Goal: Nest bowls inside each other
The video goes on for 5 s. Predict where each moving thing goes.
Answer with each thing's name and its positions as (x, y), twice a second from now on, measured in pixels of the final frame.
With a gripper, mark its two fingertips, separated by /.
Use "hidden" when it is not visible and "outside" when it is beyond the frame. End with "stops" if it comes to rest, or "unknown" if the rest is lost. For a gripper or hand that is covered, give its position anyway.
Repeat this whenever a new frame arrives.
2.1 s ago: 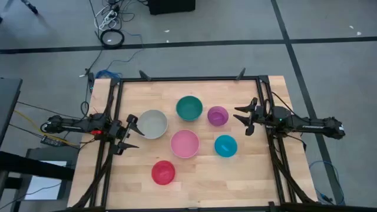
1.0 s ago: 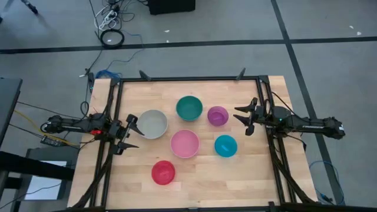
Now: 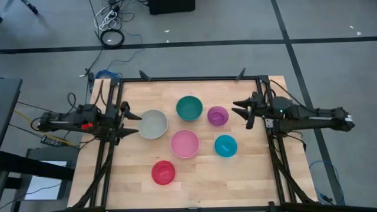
pink bowl: (185, 144) (185, 144) (185, 144) (185, 144) (185, 144) (185, 144) (185, 144) (185, 144) (185, 144) (186, 144) (167, 125)
robot's left gripper: (142, 119)/(139, 130) (144, 99)/(143, 111) (143, 99)/(142, 111) (148, 101)/(149, 111) (150, 102)/(152, 109) (154, 105)/(156, 112) (144, 111)/(148, 117) (142, 115)/(145, 122) (142, 114)/(145, 121) (146, 112)/(150, 119) (161, 103)/(164, 111)
robot's right gripper: (230, 108)/(232, 103) (201, 104)/(203, 98) (189, 106)/(190, 100) (186, 110)/(187, 105) (186, 111)/(187, 104) (187, 106)/(189, 100) (192, 116)/(195, 112) (191, 135)/(195, 129) (192, 138)/(196, 133) (190, 132)/(190, 132) (169, 109)/(169, 109)

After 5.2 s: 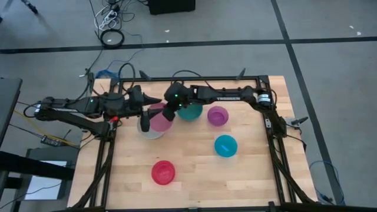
pink bowl: (160, 117) (154, 121) stops
dark green bowl: (189, 108) (189, 108) (189, 108) (189, 108) (189, 108) (189, 108) (189, 108) (185, 108) (178, 109) (172, 109) (162, 112)
robot's right gripper: (163, 107)/(163, 107) (159, 111)/(159, 110) (158, 108)/(160, 104) (159, 106)/(161, 102) (161, 111)/(163, 108) (180, 114)/(182, 109) (181, 121)/(184, 114) (184, 122)/(187, 116) (185, 118)/(185, 117) (169, 120)/(169, 120) (156, 129)/(156, 129)

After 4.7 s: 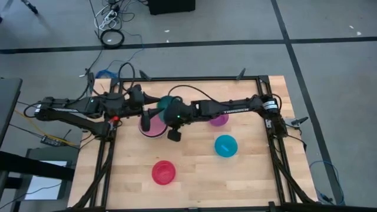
dark green bowl: (169, 109) (157, 114) (155, 117) (154, 121) (154, 121) (154, 122) stops
robot's right gripper: (164, 124)/(164, 124) (152, 127)/(152, 127) (151, 130)/(151, 130) (151, 134)/(152, 130) (151, 132)/(152, 127) (149, 136)/(150, 131) (150, 131)/(152, 126) (153, 135)/(155, 131) (150, 139)/(152, 135) (154, 140)/(155, 136) (180, 125)/(182, 121)

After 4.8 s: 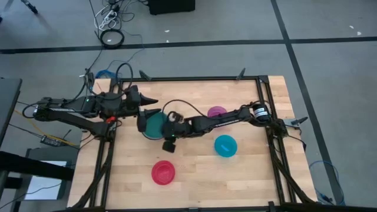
purple bowl: (218, 116) hidden hidden (218, 116) (216, 115) (178, 115) (163, 118) (156, 124) stops
robot's left gripper: (158, 101)/(161, 109) (148, 110)/(150, 117) (147, 114)/(149, 121) (149, 114)/(151, 121) (149, 113)/(152, 120) (156, 108)/(158, 116) (159, 103)/(161, 111) (159, 103)/(161, 111) (150, 121)/(151, 128) (146, 146)/(147, 153) (153, 151)/(154, 159)
robot's right gripper: (163, 135)/(165, 130) (201, 121)/(203, 116) (210, 123)/(213, 118) (210, 124)/(213, 120) (207, 124)/(208, 123) (170, 125)/(170, 125) (157, 130)/(157, 130) (154, 132)/(155, 128) (172, 129)/(174, 123) (213, 118)/(217, 112) (219, 127)/(223, 122)

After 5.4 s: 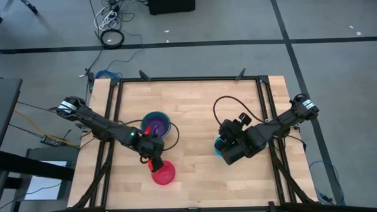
red bowl: (163, 173) (162, 174) (161, 175) (161, 165) (160, 132) (155, 125) stops
robot's left gripper: (156, 154)/(159, 162) (157, 161)/(160, 169) (159, 166)/(159, 166) (160, 154)/(160, 154) (156, 117)/(156, 117) (151, 116)/(151, 116) (149, 116)/(149, 117) (149, 117)/(151, 123) (148, 110)/(152, 118) (154, 120)/(155, 128) (158, 126)/(159, 135)
robot's right gripper: (221, 129)/(226, 124) (221, 130)/(226, 124) (221, 129)/(225, 124) (220, 127)/(225, 122) (218, 127)/(222, 122) (215, 128)/(219, 124) (215, 128)/(219, 124) (213, 129)/(218, 124) (214, 127)/(218, 123) (226, 132)/(231, 128) (227, 139)/(232, 136)

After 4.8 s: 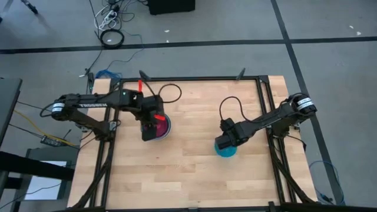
blue bowl: (226, 146) (224, 146) (225, 148) (225, 149) (224, 150) (213, 143) (200, 135) (186, 123) (176, 115) (155, 125) (155, 126)
robot's left gripper: (157, 125)/(158, 134) (159, 125)/(160, 134) (160, 123)/(160, 132) (160, 121)/(161, 131) (160, 119)/(161, 128) (160, 117)/(162, 127) (158, 117)/(161, 126) (157, 116)/(160, 125) (155, 101)/(159, 111) stops
robot's right gripper: (228, 135)/(233, 132) (225, 139)/(230, 136) (226, 141)/(230, 138) (226, 142)/(230, 139) (223, 142)/(228, 139) (227, 143)/(230, 141) (224, 136)/(224, 136) (193, 116)/(193, 116) (183, 107)/(183, 107) (159, 114)/(159, 114) (157, 115)/(157, 115)

